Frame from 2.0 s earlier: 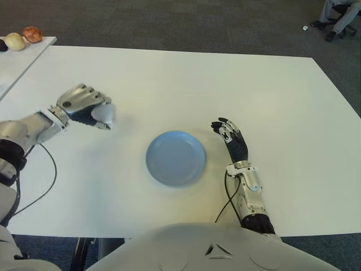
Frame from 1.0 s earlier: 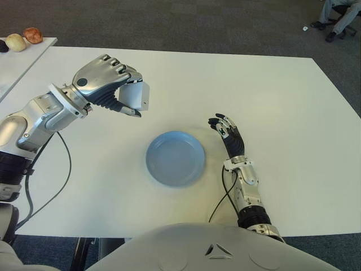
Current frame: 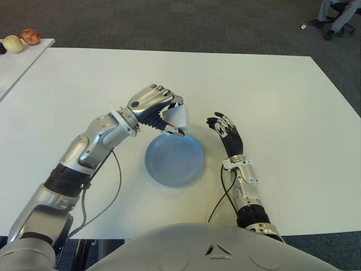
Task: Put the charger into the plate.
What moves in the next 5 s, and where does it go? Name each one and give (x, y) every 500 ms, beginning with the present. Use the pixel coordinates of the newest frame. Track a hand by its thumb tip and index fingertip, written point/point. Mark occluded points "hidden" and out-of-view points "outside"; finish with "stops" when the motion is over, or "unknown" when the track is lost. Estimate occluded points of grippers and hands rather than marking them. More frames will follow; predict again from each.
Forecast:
white charger: (175, 117) (186, 139) (186, 146) (185, 149) (183, 151) (180, 152) (178, 153) (177, 153) (175, 156) (176, 158) (176, 159)
left robot hand: (183, 135)/(182, 104) (193, 155)/(194, 125) (194, 161)/(195, 132) (193, 164)/(194, 135) (190, 165)/(192, 137) (187, 166)/(189, 138) (184, 167)/(186, 140) (183, 167)/(185, 140) (182, 166)/(187, 139) (182, 163)/(191, 135) (183, 161)/(194, 129)

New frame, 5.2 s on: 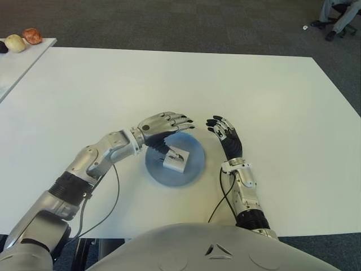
left robot hand: (183, 160)/(194, 127) (175, 137)/(183, 102) (137, 106)/(125, 75) (100, 105)/(85, 85) (112, 115)/(99, 100) (125, 122)/(115, 109) (135, 126)/(127, 113) (146, 133)/(138, 119) (147, 130)/(141, 116) (148, 128)/(140, 115) (149, 126)/(140, 114)
right robot hand: (214, 126)/(214, 117) (213, 126)/(212, 116) (214, 125)/(213, 115) (214, 125)/(213, 115) (215, 124)/(213, 115) (216, 124)/(217, 113) (219, 124)/(223, 111) (224, 125)/(229, 112) (223, 125)/(228, 112) (221, 126)/(226, 113) (220, 126)/(223, 113)

